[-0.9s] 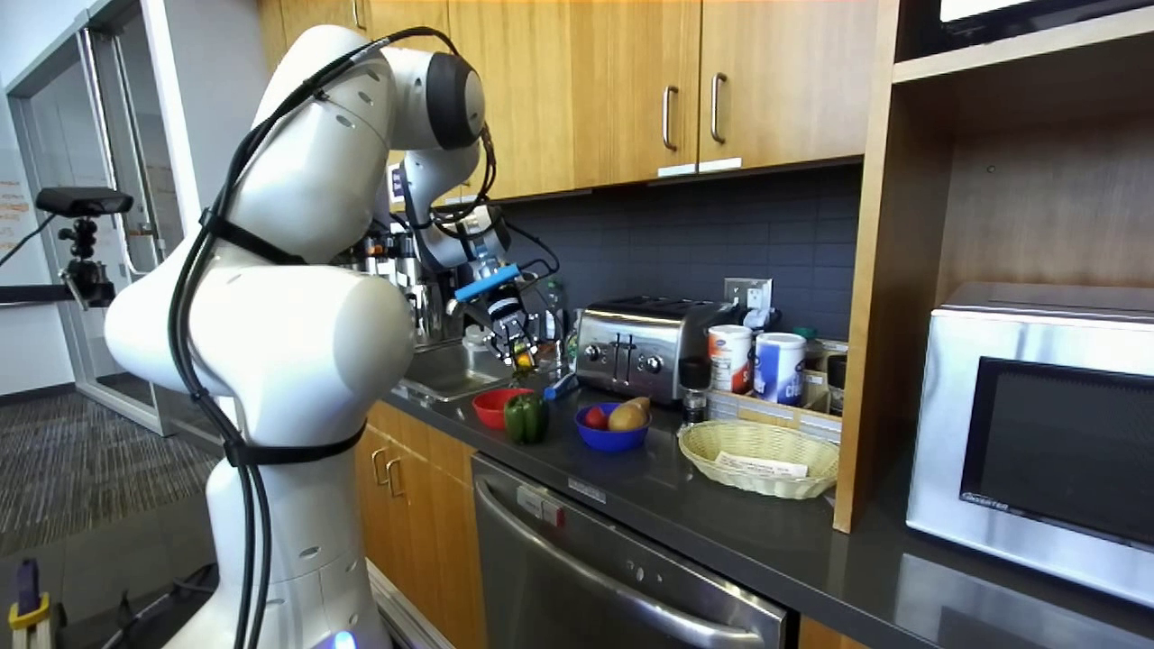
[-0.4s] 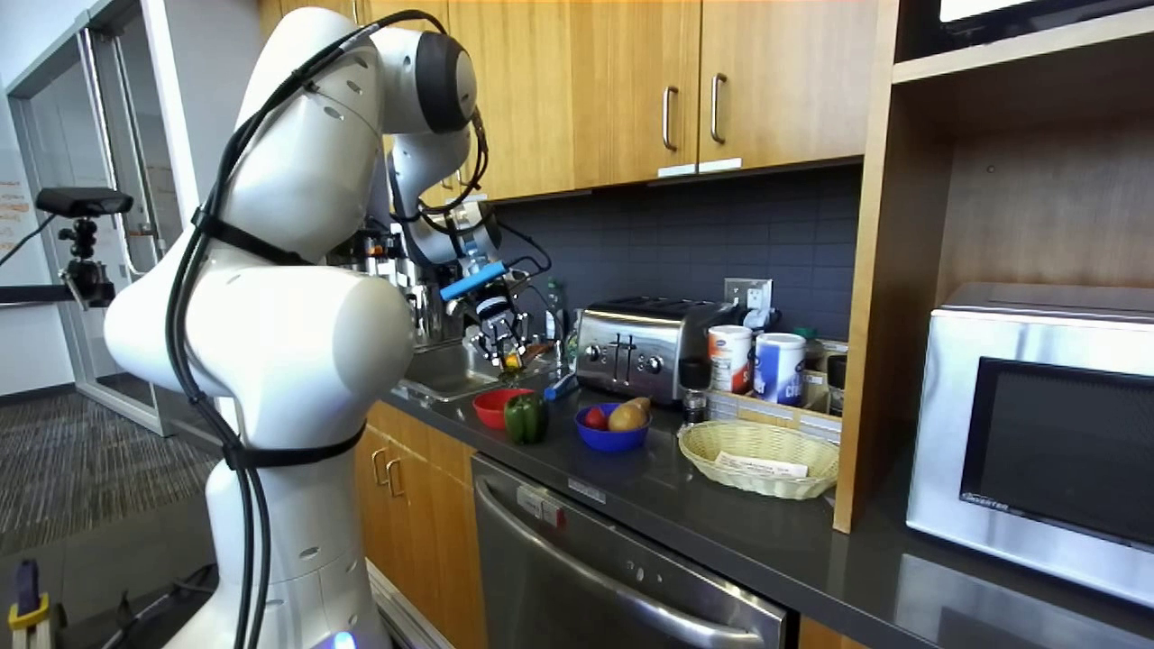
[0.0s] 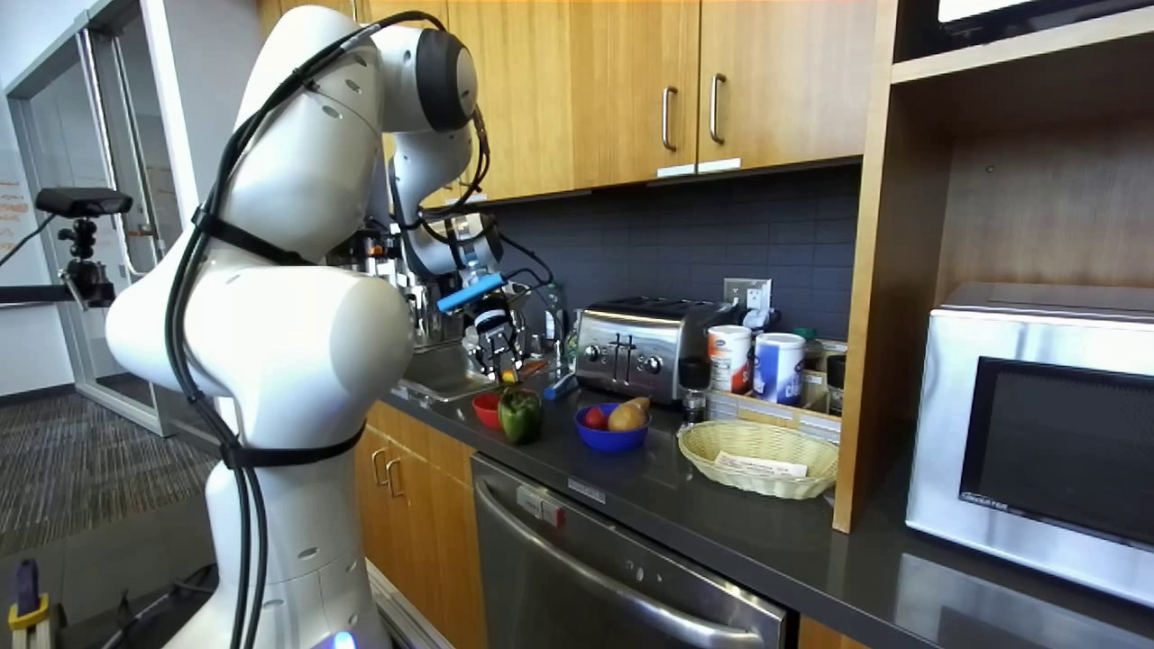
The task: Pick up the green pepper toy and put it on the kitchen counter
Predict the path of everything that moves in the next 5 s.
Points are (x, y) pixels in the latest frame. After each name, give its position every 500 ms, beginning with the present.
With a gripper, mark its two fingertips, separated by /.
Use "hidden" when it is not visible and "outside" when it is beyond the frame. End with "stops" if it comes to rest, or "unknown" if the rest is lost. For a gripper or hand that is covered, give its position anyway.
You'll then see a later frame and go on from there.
small orange toy fruit: (508, 377) (500, 385) (493, 384) (486, 383) (481, 386) (485, 395) (493, 399) stops
gripper: (519, 381)/(503, 388) (510, 389)/(494, 396) (492, 379)/(476, 386) (491, 379)/(475, 387) (490, 392)/(474, 399) (491, 396)/(471, 405) (497, 387)/(459, 403) (495, 382)/(455, 399) (489, 354)/(449, 372) (514, 342)/(476, 356) (544, 339)/(508, 351)

